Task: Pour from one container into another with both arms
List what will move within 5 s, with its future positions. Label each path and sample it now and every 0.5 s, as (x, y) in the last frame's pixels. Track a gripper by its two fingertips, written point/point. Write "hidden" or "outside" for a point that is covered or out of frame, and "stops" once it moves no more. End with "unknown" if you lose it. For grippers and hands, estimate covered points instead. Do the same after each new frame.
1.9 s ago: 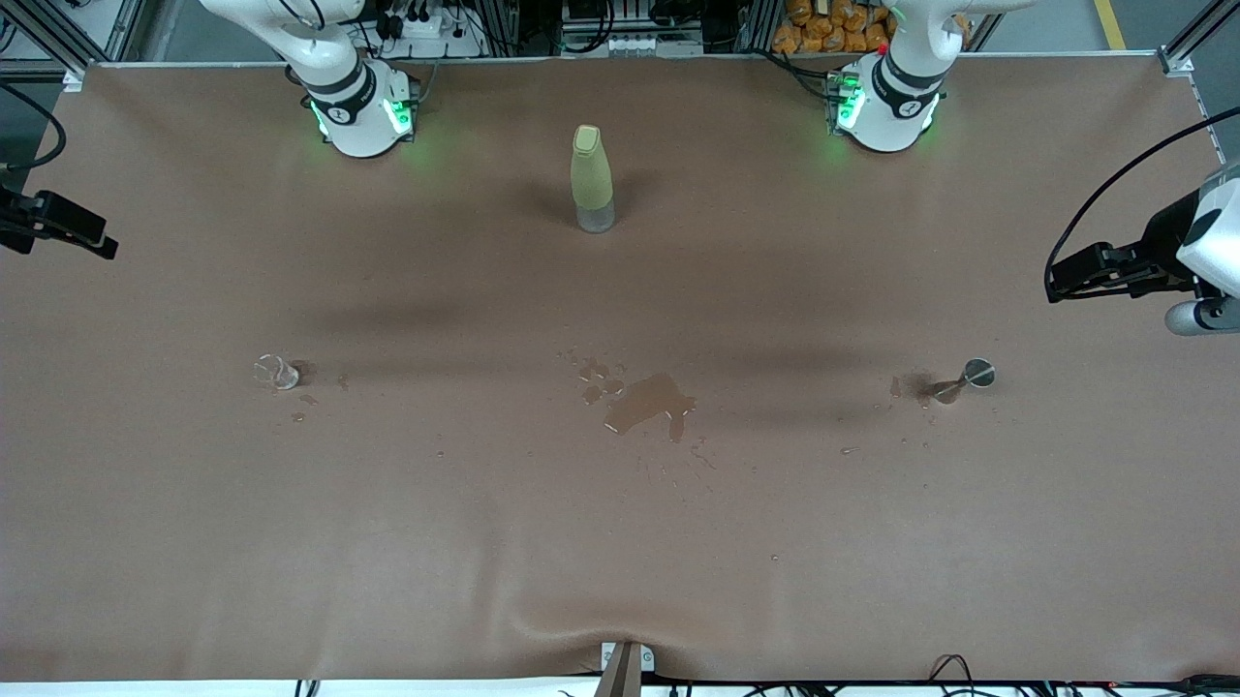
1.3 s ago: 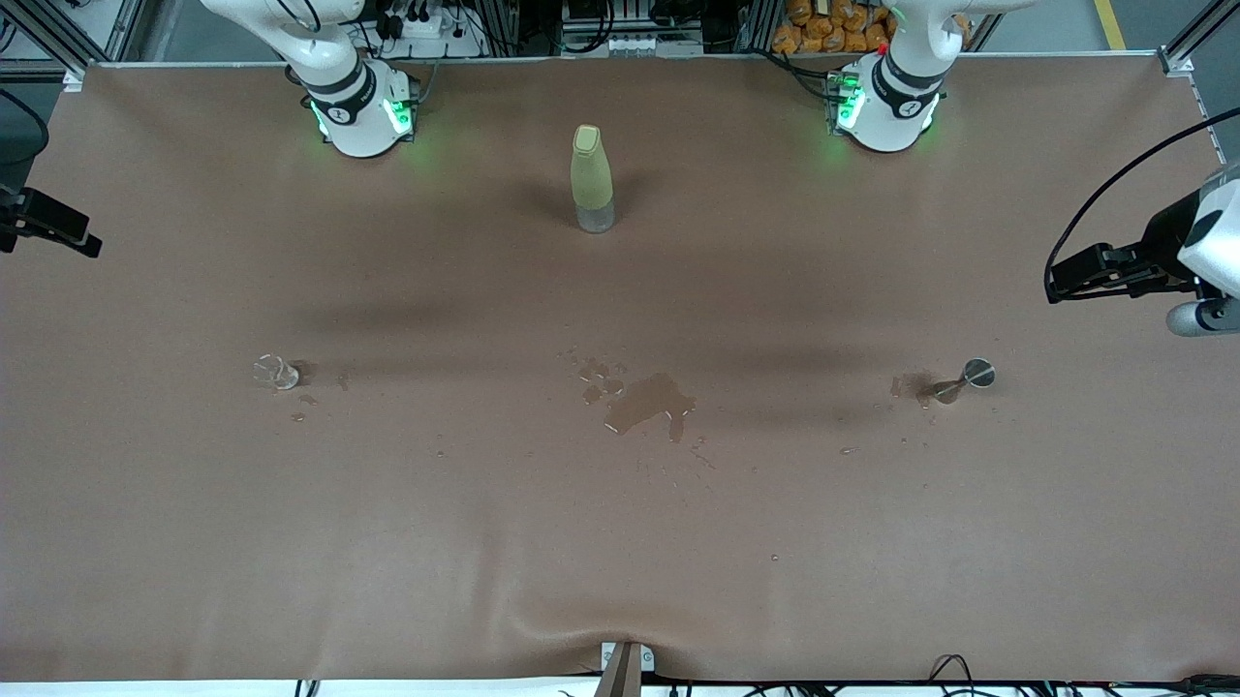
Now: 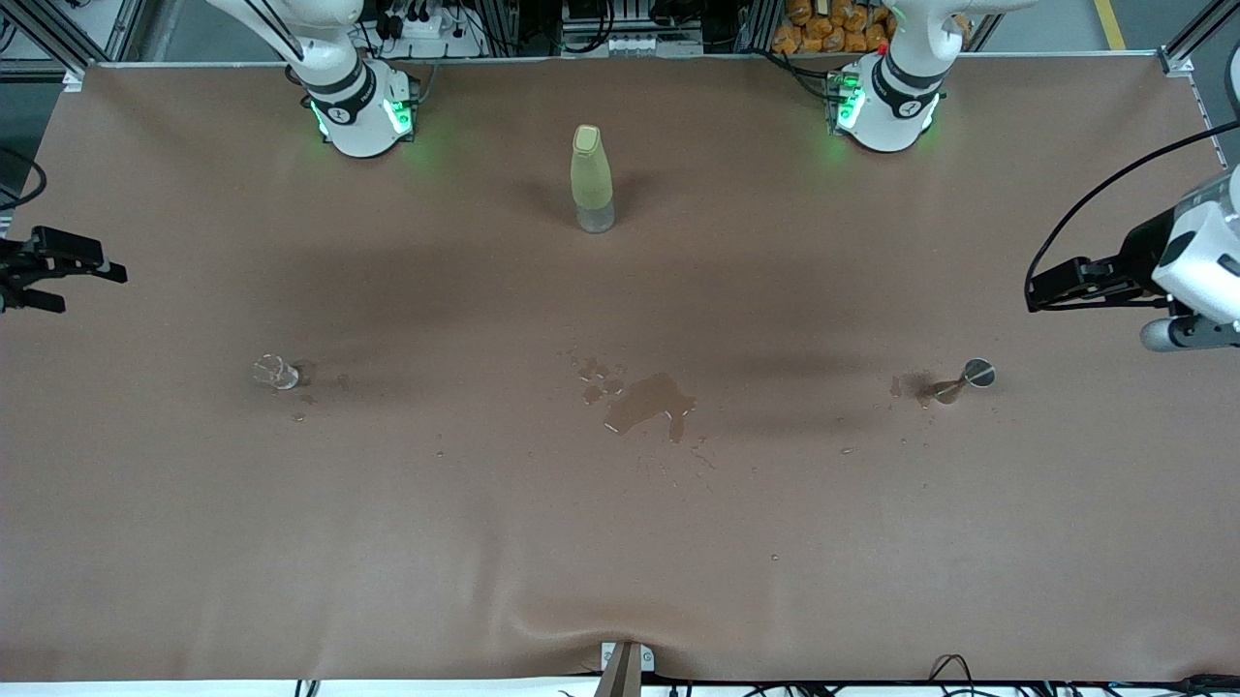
small clear glass cup: (277, 372) (277, 372) (277, 372) (277, 372) (277, 372) (277, 372) (277, 372) (277, 372) (279, 375) (294, 388) (326, 401)
robot's left gripper: (1032, 305)/(1103, 299) (1027, 309)/(1098, 306) (1030, 313)/(1100, 310) (1039, 323)/(1098, 323) (1069, 330)/(1111, 349) (1055, 342)/(1077, 389) (1028, 349)/(1039, 405) (999, 350)/(1007, 403) (966, 362)/(975, 412) (957, 376)/(965, 416) (951, 382)/(958, 414)
robot's right gripper: (65, 302)/(123, 276) (85, 345)/(116, 294) (151, 379)/(167, 325) (199, 392)/(212, 340) (230, 394)/(242, 344) (256, 400)/(270, 352) (260, 400)/(273, 352) (267, 398)/(278, 357) (274, 390)/(281, 365) (284, 398)/(290, 372) (344, 417)/(346, 389)

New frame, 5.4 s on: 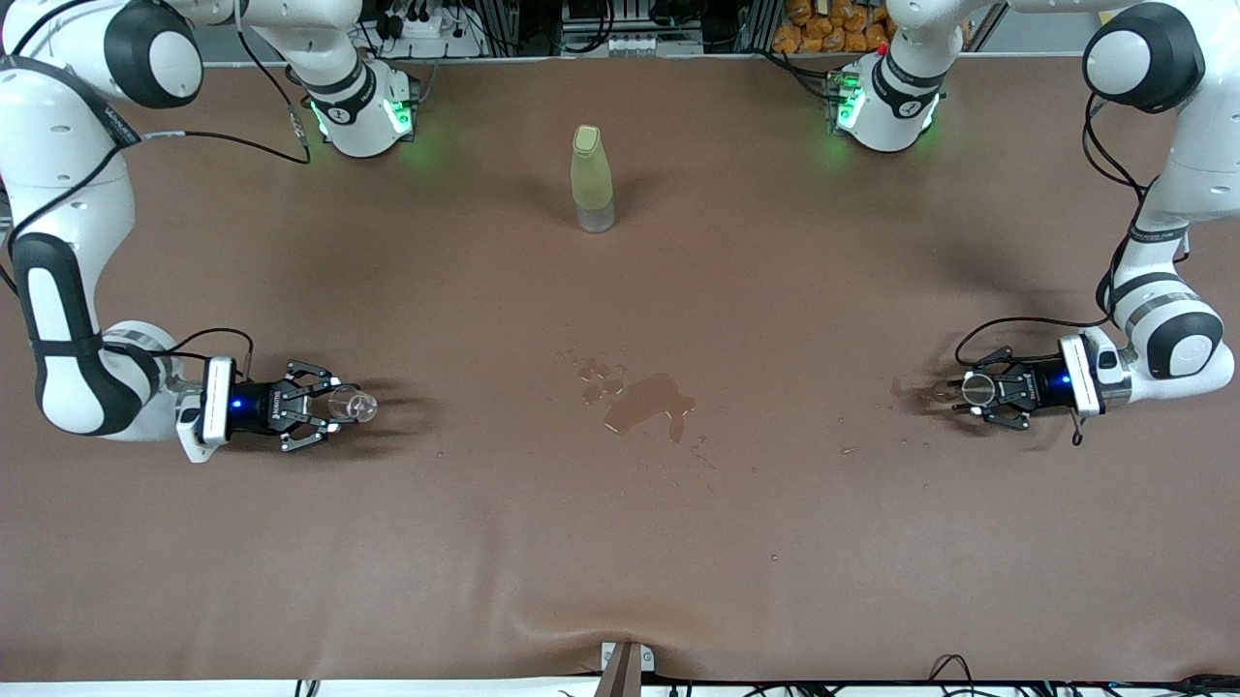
small clear glass cup: (353, 407) (395, 410) (456, 374) (504, 345) (521, 334) (539, 323) (553, 318) (563, 324) (568, 331) (572, 339) (576, 339)
metal jigger: (965, 395) (965, 399) (904, 411) (830, 415) (736, 400) (643, 385) (582, 377) stops
robot's left gripper: (949, 386)/(954, 408) (952, 395)/(955, 408) (921, 410)/(923, 422) (799, 426)/(800, 439) (676, 412)/(676, 424) (598, 387)/(597, 398) (573, 378)/(573, 390) stops
robot's right gripper: (357, 420)/(358, 391) (398, 427)/(403, 395) (474, 379)/(479, 347) (514, 357)/(516, 326) (522, 351)/(523, 320) (541, 339)/(542, 307) (572, 329)/(573, 296) (578, 333)/(581, 300) (575, 354)/(579, 323) stops

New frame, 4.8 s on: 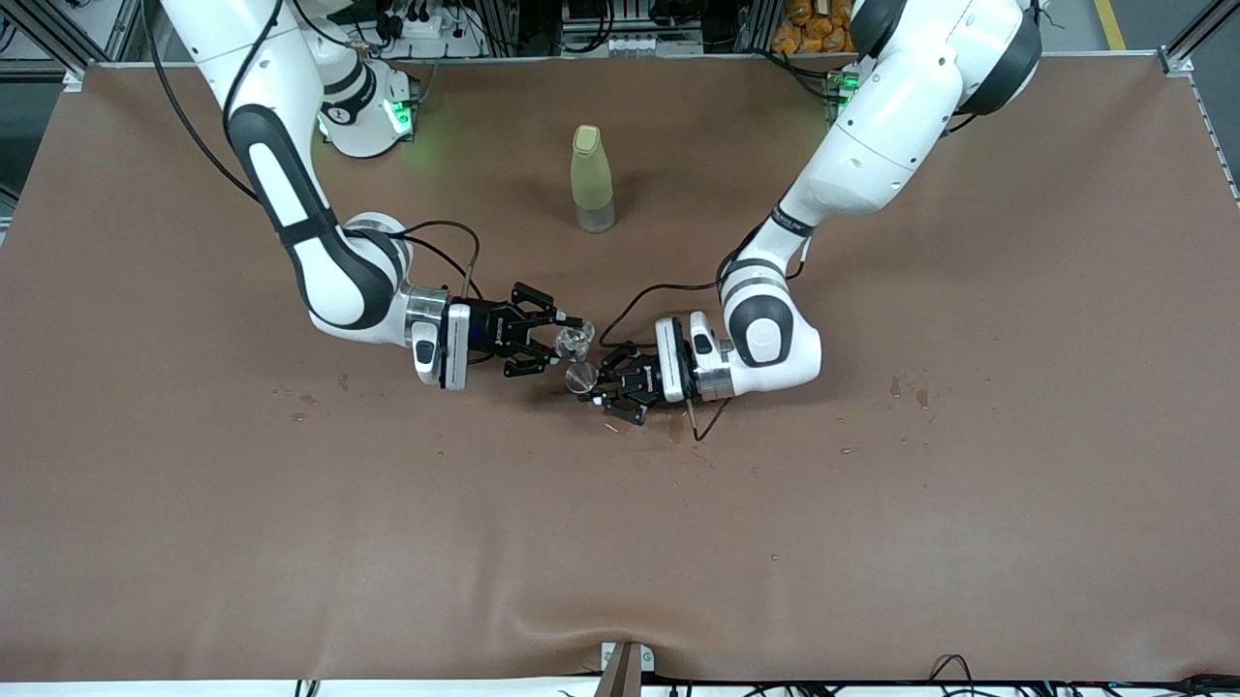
small clear glass cup: (575, 339) (577, 339) (577, 339) (577, 339) (577, 341) (577, 345) (578, 347) (580, 347) (581, 348) (583, 348) (493, 359)
metal jigger: (583, 383) (583, 383) (583, 383) (583, 383) (583, 383) (583, 383) (583, 383) (583, 383) (583, 383) (583, 383) (627, 383)
robot's right gripper: (581, 353)/(585, 325) (582, 352)/(586, 327) (582, 353)/(586, 329) (582, 352)/(586, 331) (580, 356)/(584, 338) (580, 359)/(584, 345) (581, 361)/(583, 348) (582, 358)/(583, 350) (585, 354)/(585, 350) (587, 355)/(587, 357) (561, 363)/(560, 359)

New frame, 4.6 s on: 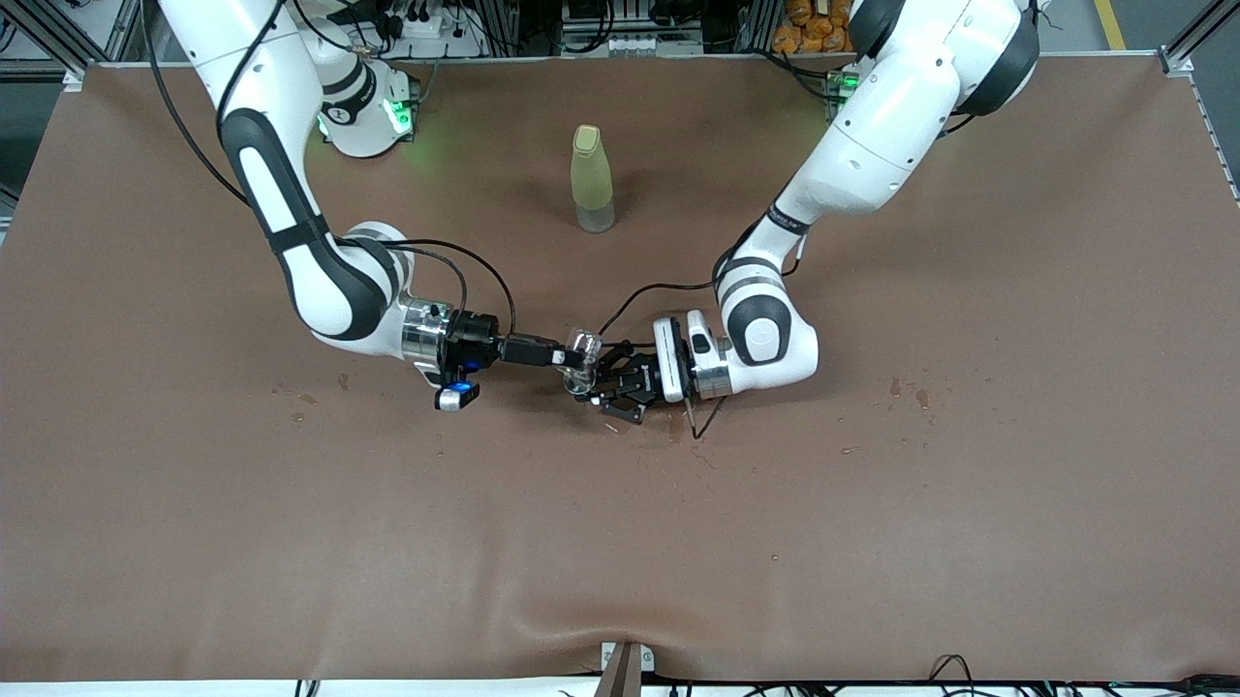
small clear glass cup: (583, 348) (467, 362) (350, 376) (255, 386) (266, 381) stops
metal jigger: (583, 383) (639, 383) (696, 383) (767, 380) (894, 364) (951, 357) (954, 362) stops
robot's left gripper: (573, 386)/(574, 398) (574, 389)/(576, 401) (622, 401)/(624, 414) (755, 377)/(756, 390) (890, 360)/(892, 372) (939, 356)/(942, 367) (936, 362)/(938, 373) (939, 362)/(942, 374) (943, 356)/(947, 378) (956, 342)/(963, 387) (992, 335)/(994, 386)
robot's right gripper: (588, 356)/(586, 359) (525, 376)/(524, 366) (329, 402)/(332, 374) (247, 401)/(254, 373) (269, 393)/(276, 367) (264, 400)/(272, 374) (264, 396)/(271, 370) (257, 404)/(269, 362) (224, 407)/(232, 359) (137, 407)/(140, 348) (119, 382)/(136, 315)

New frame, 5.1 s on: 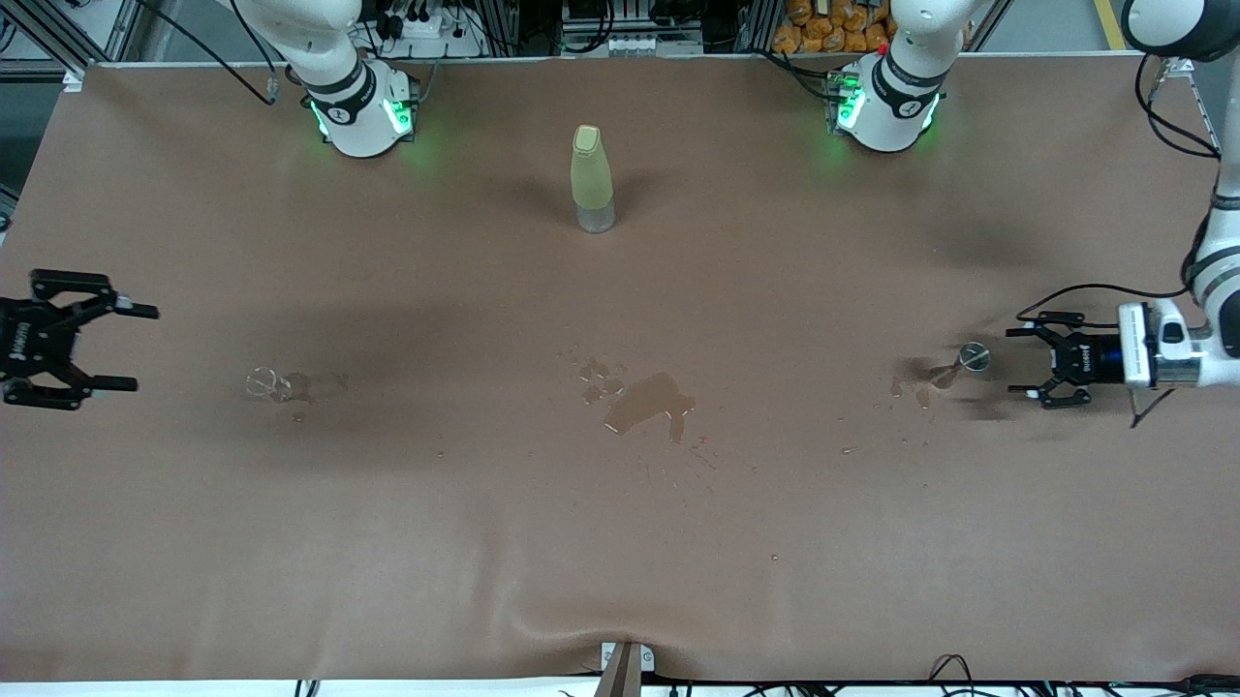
robot's left gripper: (1007, 336)/(1009, 388) (1061, 327)/(1070, 384) (1074, 330)/(1101, 378) (1044, 353)/(1099, 369) (1044, 371)/(1105, 369) (1073, 366)/(1138, 347) (1076, 390)/(1141, 367) (1059, 393)/(1122, 369) (1061, 385)/(1127, 364) (1058, 372)/(1122, 351) (1050, 368)/(1111, 345)
robot's right gripper: (141, 382)/(161, 317) (152, 362)/(187, 307) (86, 314)/(153, 288) (89, 309)/(160, 302) (86, 284)/(152, 291) (58, 291)/(129, 300) (46, 287)/(117, 296) stops

